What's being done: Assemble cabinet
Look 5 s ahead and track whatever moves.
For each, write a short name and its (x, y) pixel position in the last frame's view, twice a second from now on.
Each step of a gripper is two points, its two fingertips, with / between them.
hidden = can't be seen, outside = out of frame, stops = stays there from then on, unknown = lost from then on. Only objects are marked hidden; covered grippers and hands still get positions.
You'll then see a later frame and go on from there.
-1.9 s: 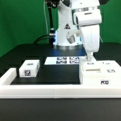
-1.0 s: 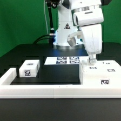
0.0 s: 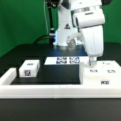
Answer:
gripper: (93, 65)/(93, 65) (94, 67)/(92, 63) (96, 59)/(94, 55) (95, 58)/(94, 54) (97, 56)/(101, 52) (90, 55)/(101, 51) (89, 52)/(106, 48) (87, 57)/(104, 53) (86, 58)/(103, 54) (78, 64)/(95, 61) (82, 66)/(100, 63)

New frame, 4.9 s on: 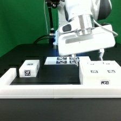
white cabinet door with handle: (93, 68) (93, 68) (92, 68) (92, 68) (92, 68) (92, 65) (91, 64) (91, 62) (90, 59) (89, 58) (88, 58)
white cabinet door with handle: (109, 67) (109, 67) (109, 67) (109, 67) (109, 67) (108, 65) (107, 63) (107, 61) (106, 58) (105, 57) (105, 56)
white cabinet body: (101, 73) (101, 73) (100, 73) (100, 73) (100, 73) (99, 71) (99, 68) (98, 66) (97, 63) (96, 61) (96, 60)
gripper: (79, 66)/(97, 63) (82, 68)/(101, 64) (86, 71)/(105, 67) (88, 72)/(102, 69) (92, 71)/(98, 70) (92, 71)/(98, 70) (90, 61)/(96, 59) (89, 53)/(95, 52) (89, 53)/(95, 51) (87, 45)/(94, 43) (87, 42)/(94, 41)

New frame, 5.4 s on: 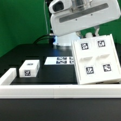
white cabinet door with handle: (87, 58) (91, 60) (93, 61) (91, 62) (92, 63) (92, 66) (89, 68) stops
white cabinet door with handle: (104, 56) (108, 58) (111, 59) (109, 58) (109, 60) (110, 66) (109, 67) stops
white cabinet body: (95, 59) (98, 60) (101, 61) (99, 60) (99, 61) (100, 65) (98, 65) stops
gripper: (87, 41)/(93, 40) (91, 39)/(98, 37) (96, 40)/(103, 38) (92, 38)/(99, 36) (94, 39)/(101, 37) (96, 40)/(106, 38) (91, 40)/(113, 36) (91, 40)/(114, 35) (83, 28)/(104, 23) (83, 35)/(103, 30) (65, 41)/(84, 36)

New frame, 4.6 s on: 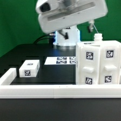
white rectangular cabinet top: (29, 68) (29, 68) (29, 68) (29, 68) (29, 68) (29, 68) (29, 68) (31, 68) (32, 68) (34, 68) (34, 68)
gripper: (76, 37)/(96, 31) (65, 41)/(84, 36) (49, 45)/(66, 40) (44, 46)/(62, 41) (26, 54)/(44, 51) (25, 55)/(43, 51) (15, 59)/(33, 56) (20, 65)/(38, 63) (24, 68)/(41, 65) (25, 69)/(42, 67) (26, 69)/(41, 67)

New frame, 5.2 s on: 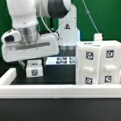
white rectangular cabinet top: (34, 68) (41, 53) (42, 51) (44, 40) (53, 31) (65, 23) (77, 17) (89, 18) (103, 23) (103, 25) (101, 28)
gripper: (26, 69)/(41, 67) (33, 53)/(49, 51) (34, 52)/(50, 50) (36, 35)/(54, 32) (46, 29)/(64, 26) (54, 23)/(73, 20) (70, 16)/(91, 14) (77, 19)/(98, 17) (91, 23)/(111, 21) (92, 25)/(112, 23) (90, 29)/(110, 27)

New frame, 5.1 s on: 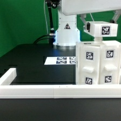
white cabinet door with handle: (89, 68) (90, 68) (90, 68) (90, 68) (90, 68) (91, 68) (91, 68) (93, 68) (93, 68) (94, 67) (95, 67)
white cabinet door with handle: (109, 67) (110, 66) (110, 66) (110, 66) (110, 66) (111, 66) (111, 66) (113, 67) (114, 67) (115, 67) (116, 67)
white cabinet body: (98, 65) (99, 64) (99, 64) (99, 64) (99, 64) (100, 64) (100, 64) (102, 64) (102, 64) stops
white rectangular cabinet top: (101, 29) (102, 33) (102, 34) (102, 34) (102, 34) (103, 33) (103, 33) (102, 34) (103, 34) (104, 33) (105, 33)
gripper: (90, 29)/(110, 27) (90, 34)/(110, 31) (89, 34)/(112, 31) (89, 34)/(112, 31) (90, 33)/(112, 31) (92, 33)/(111, 32) (92, 33)/(111, 31) (94, 34)/(114, 32) (96, 33)/(113, 33) (100, 32)/(111, 33) (105, 33)/(108, 33)

